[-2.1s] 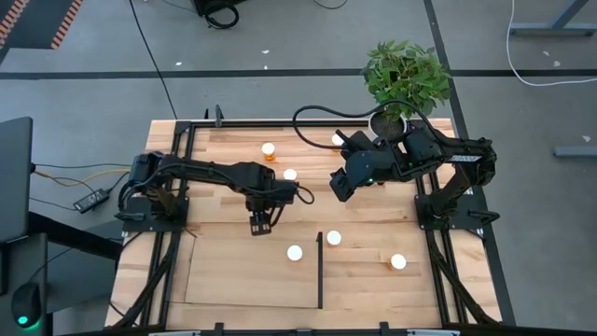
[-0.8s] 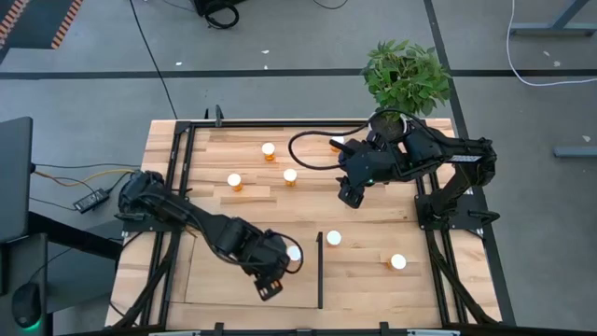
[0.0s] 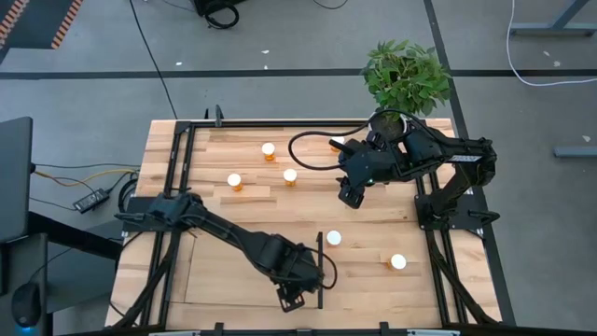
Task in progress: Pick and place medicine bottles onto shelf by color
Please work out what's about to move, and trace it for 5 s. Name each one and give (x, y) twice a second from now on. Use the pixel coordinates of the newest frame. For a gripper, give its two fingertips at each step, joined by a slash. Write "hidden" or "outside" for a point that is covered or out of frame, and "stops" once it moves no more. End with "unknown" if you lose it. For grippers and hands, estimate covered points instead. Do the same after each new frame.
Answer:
robot's left gripper: (284, 273)/(289, 288) (286, 273)/(293, 287) (287, 281)/(294, 294) (286, 279)/(294, 295) (285, 279)/(294, 296) (292, 278)/(301, 296) (278, 249)/(284, 269) (291, 202)/(292, 217) (273, 149)/(274, 162) (262, 133)/(268, 147) (264, 139)/(270, 155)
robot's right gripper: (338, 180)/(348, 160) (338, 180)/(348, 160) (338, 180)/(348, 160) (338, 180)/(348, 160) (338, 180)/(348, 160) (338, 180)/(348, 160) (343, 179)/(352, 159) (348, 165)/(360, 147) (348, 152)/(363, 136) (348, 142)/(364, 128) (348, 141)/(364, 129)

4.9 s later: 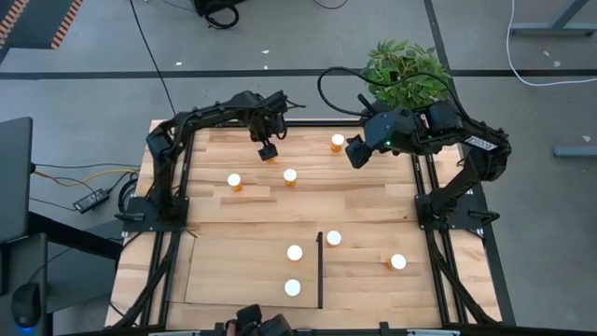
robot's left gripper: (263, 140)/(269, 155) (265, 143)/(270, 159) (266, 146)/(270, 157) (264, 150)/(267, 160) (261, 151)/(265, 162) (257, 186)/(259, 199) (258, 224)/(260, 239) (261, 241)/(263, 255) (264, 243)/(266, 257) stops
robot's right gripper: (348, 141)/(364, 129) (347, 140)/(364, 129) (347, 140)/(364, 129) (347, 140)/(364, 129) (348, 142)/(364, 129) (348, 150)/(362, 134) (348, 155)/(361, 137) stops

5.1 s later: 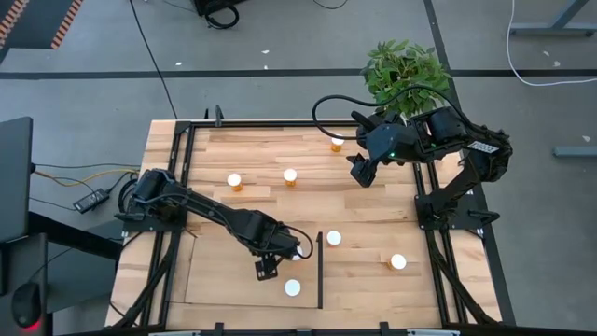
robot's left gripper: (263, 245)/(267, 263) (260, 236)/(265, 260) (243, 205)/(249, 227) (229, 173)/(238, 189) (227, 171)/(238, 188) (229, 175)/(239, 189) (231, 177)/(238, 187) (228, 182)/(235, 192) (238, 186)/(244, 197) (238, 202)/(244, 215) (229, 243)/(238, 255)

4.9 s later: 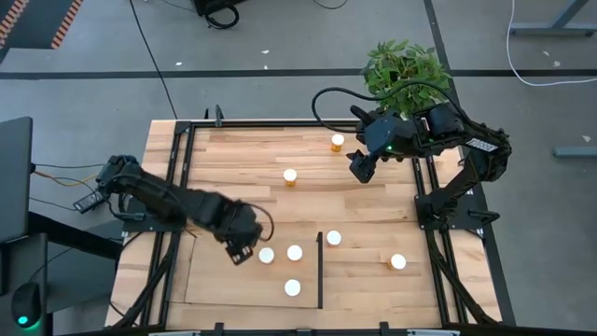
robot's left gripper: (230, 234)/(238, 247) (235, 274)/(243, 286) (249, 282)/(256, 296) (260, 279)/(267, 293) (261, 278)/(268, 294) (259, 275)/(269, 297) (262, 257)/(272, 282) (286, 199)/(292, 219) (283, 154)/(287, 170) (287, 157)/(292, 175) (290, 161)/(296, 178)
robot's right gripper: (347, 156)/(360, 139) (348, 152)/(360, 134) (348, 151)/(361, 133) (348, 151)/(361, 133) (348, 151)/(361, 134) (348, 151)/(361, 134) (348, 151)/(361, 133) (348, 150)/(362, 133) (349, 137)/(365, 123) (348, 141)/(365, 129) (347, 161)/(364, 149)

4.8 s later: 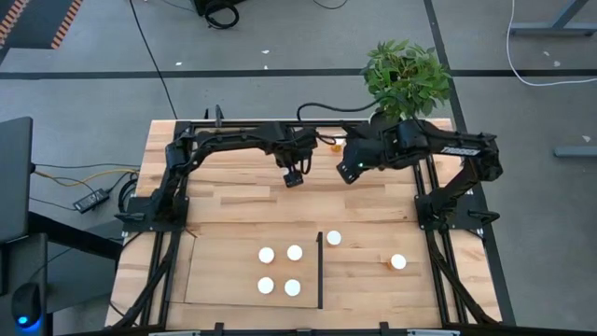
robot's left gripper: (288, 160)/(294, 178) (290, 163)/(295, 181) (287, 170)/(291, 186) (288, 171)/(292, 185) (285, 174)/(287, 184) (281, 177)/(283, 188) (275, 184)/(278, 196) (264, 196)/(265, 210) (232, 216)/(237, 229) (234, 238)/(239, 252) (239, 249)/(243, 264)
robot's right gripper: (347, 159)/(364, 147) (347, 162)/(364, 151) (347, 165)/(364, 154) (346, 166)/(364, 155) (347, 166)/(363, 155) (347, 166)/(363, 155) (347, 175)/(363, 162) (347, 181)/(362, 167) stops

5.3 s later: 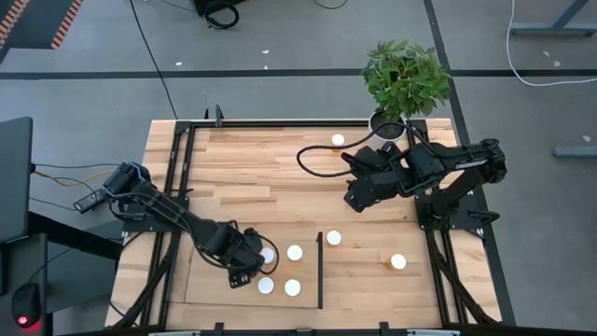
robot's right gripper: (348, 182)/(361, 165) (348, 182)/(361, 166) (348, 182)/(361, 165) (348, 183)/(362, 167) (352, 224)/(359, 205) (338, 247)/(342, 229) (334, 249)/(337, 227) (334, 249)/(339, 229) (332, 244)/(337, 224) (329, 241)/(335, 222) (329, 239)/(333, 225)

